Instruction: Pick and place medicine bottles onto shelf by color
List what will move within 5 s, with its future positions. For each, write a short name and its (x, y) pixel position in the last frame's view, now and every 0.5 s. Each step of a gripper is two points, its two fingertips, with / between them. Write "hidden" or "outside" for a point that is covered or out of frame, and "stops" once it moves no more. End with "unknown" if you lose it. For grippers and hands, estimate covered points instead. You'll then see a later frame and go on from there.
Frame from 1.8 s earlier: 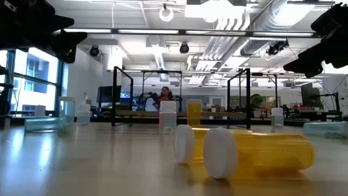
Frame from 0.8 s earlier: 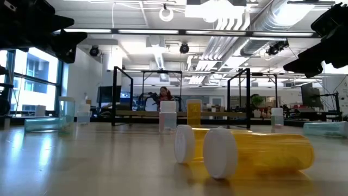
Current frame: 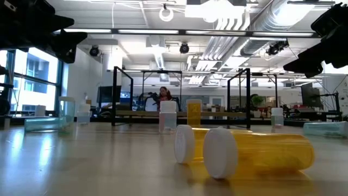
robot's left gripper: (86, 35)/(74, 23) (86, 35)/(74, 23) (86, 35)/(74, 23) (86, 35)/(74, 23) (87, 36)/(76, 24) (88, 35)/(77, 23) outside outside (107, 14)/outside outside (87, 27)/(78, 13)

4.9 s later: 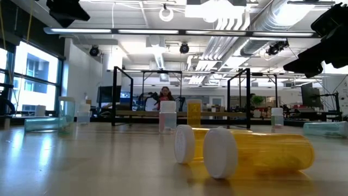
teal pill bottle with white cap: (66, 115) (66, 115) (66, 115) (66, 115) (66, 115) (66, 115) (67, 113) (103, 91) (139, 73) (152, 65) (165, 73)
robot's left gripper: (89, 20)/(79, 5) (83, 54)/(83, 41) (78, 75)/(82, 67) (74, 90)/(80, 86) (70, 100)/(76, 98) (66, 109)/(71, 108) (67, 111)/(70, 111) (106, 86)/(109, 86) (144, 67)/(148, 66) (150, 64)/(154, 63) (169, 55)/(173, 53)

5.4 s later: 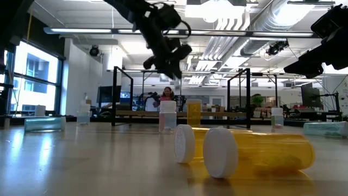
teal pill bottle with white cap: (177, 83) (169, 99) (166, 103) stops
robot's left gripper: (174, 81)/(178, 80) (167, 96)/(172, 96) (164, 100)/(168, 101) (165, 101)/(169, 101) (164, 100)/(170, 101) (164, 94)/(172, 95) (170, 77)/(177, 76) (183, 57)/(189, 53) (180, 60)/(184, 55) (164, 51)/(166, 43) (149, 46)/(147, 34)

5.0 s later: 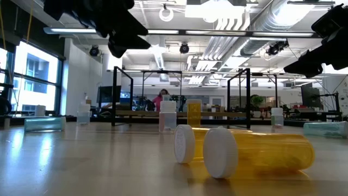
robot's left gripper: (149, 46)/(147, 34) (148, 7)/outside (134, 3)/outside outside outside outside outside stops
robot's right gripper: (299, 61)/(285, 70) (299, 60)/(284, 69) (291, 33)/(279, 52) outside/(273, 19) outside/(256, 14) (243, 28)/(238, 38) (214, 52)/(212, 60) (193, 68)/(193, 76) (187, 80)/(187, 84) (191, 101)/(191, 101) (193, 103)/(193, 104)

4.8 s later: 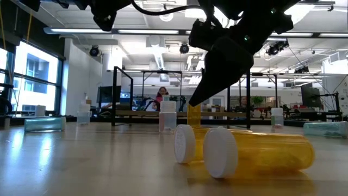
amber pill bottle with white cap: (194, 117) (194, 117) (194, 117) (193, 110) (189, 75) (190, 44) (194, 44) (194, 69) (194, 92) (196, 102) (195, 103)
robot's left gripper: outside outside outside outside (131, 1)/outside (131, 1)/outside (134, 15)/outside (135, 14)/outside stops
robot's right gripper: (193, 103)/(193, 103) (193, 103)/(193, 104) (194, 104)/(193, 104) (194, 101)/(194, 101) (189, 58)/(189, 60) (186, 23)/(189, 24) (199, 43)/(203, 44) (194, 61)/(197, 62) (192, 88)/(195, 87) (193, 95)/(196, 94) (193, 97)/(196, 96)

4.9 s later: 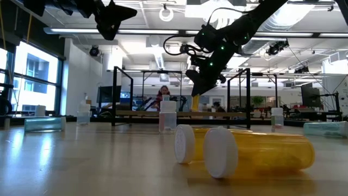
robot's left gripper: (136, 12)/outside (136, 11)/outside (136, 11)/outside (136, 11)/outside (136, 11)/outside (136, 11)/outside (136, 11)/outside (137, 11)/outside (141, 22)/(135, 7) (162, 8)/outside (167, 29)/(165, 20)
robot's right gripper: (193, 97)/(196, 96) (194, 98)/(198, 98) (193, 98)/(197, 97) (191, 89)/(197, 89) (197, 69)/(202, 70) (209, 58)/(212, 60) (231, 70)/(233, 69) (241, 53)/(242, 58) (230, 23)/(232, 30) stops

